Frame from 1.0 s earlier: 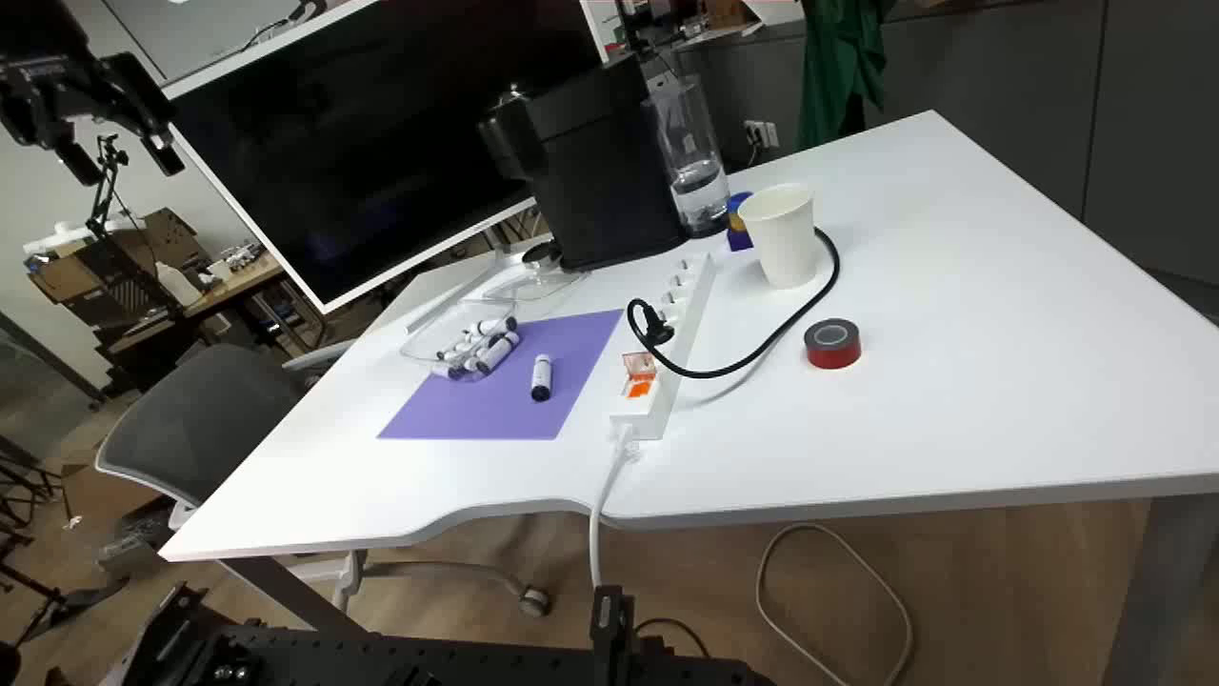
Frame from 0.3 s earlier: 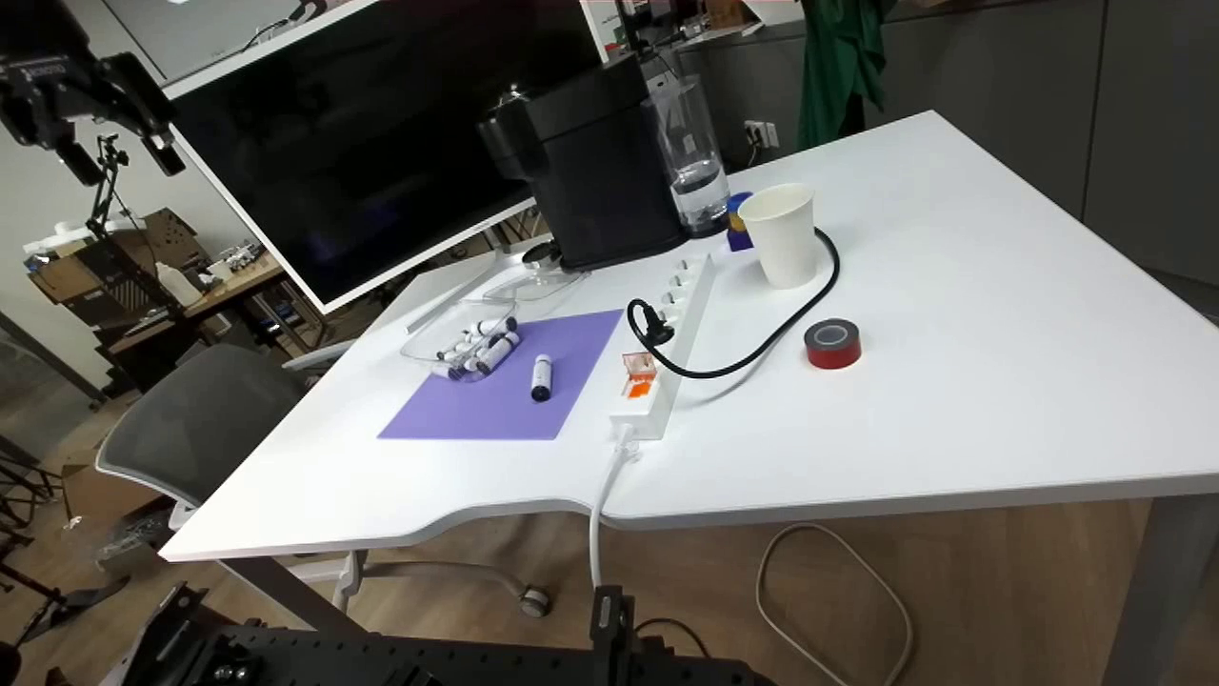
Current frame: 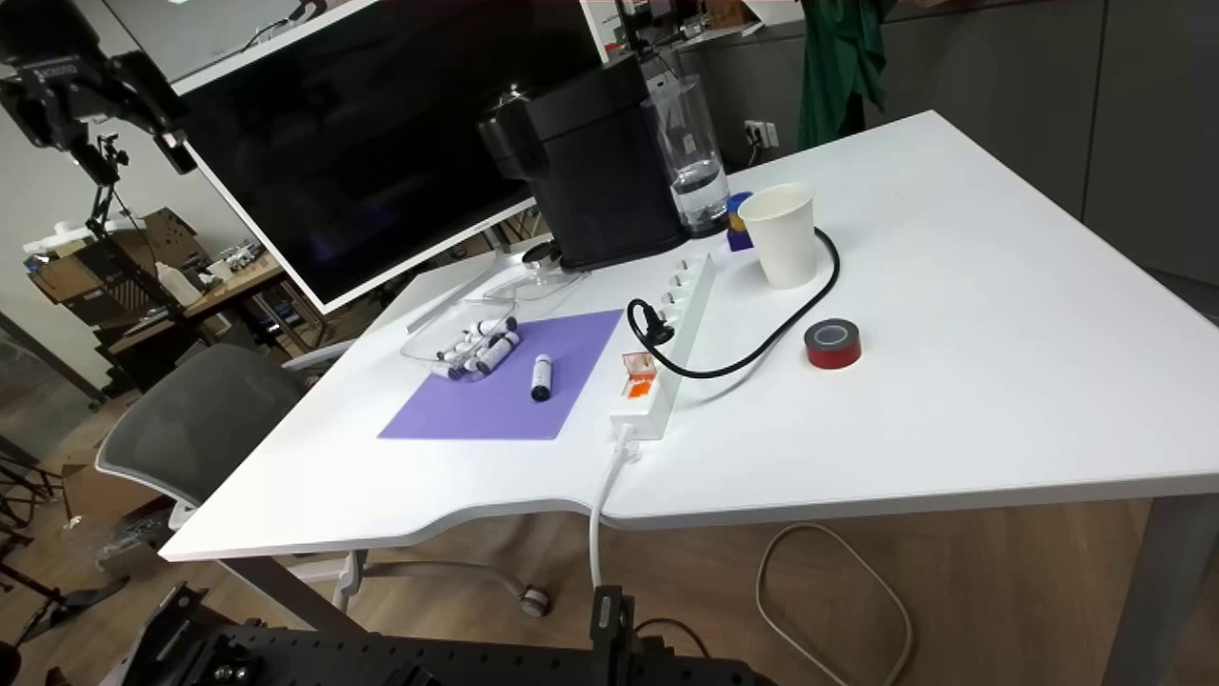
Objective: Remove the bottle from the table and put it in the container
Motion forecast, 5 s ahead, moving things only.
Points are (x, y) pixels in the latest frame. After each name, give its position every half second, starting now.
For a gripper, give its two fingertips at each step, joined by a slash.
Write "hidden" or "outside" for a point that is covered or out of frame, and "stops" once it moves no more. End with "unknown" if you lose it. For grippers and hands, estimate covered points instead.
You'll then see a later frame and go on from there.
small white bottle with black cap: (541, 377) (541, 377) (541, 377) (541, 377) (541, 377) (541, 377) (541, 377) (541, 377) (541, 376) (533, 349) (496, 285)
gripper: (189, 167)/(116, 180) (303, 166)/(243, 195) (405, 205)/(350, 238) (403, 209)/(347, 242) (487, 267)/(429, 295) (537, 325)/(479, 348) (553, 350)/(495, 372) (560, 367)/(504, 389) (561, 380)/(528, 393) (552, 353)/(537, 360) (507, 274)/(493, 283)

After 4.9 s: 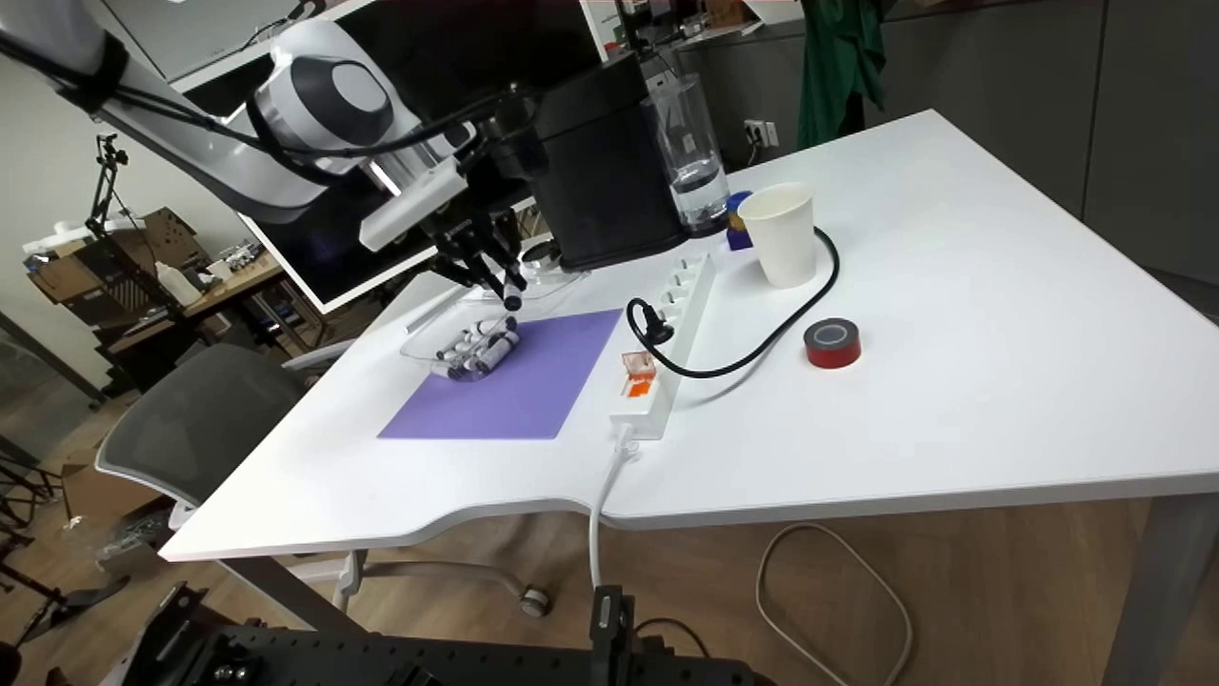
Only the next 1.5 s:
small white bottle with black cap: (511, 288) (455, 279) (452, 304) (469, 339)
gripper: (524, 287)/(510, 296) (468, 276)/(455, 285) (464, 304)/(450, 312) (478, 324)/(454, 338)

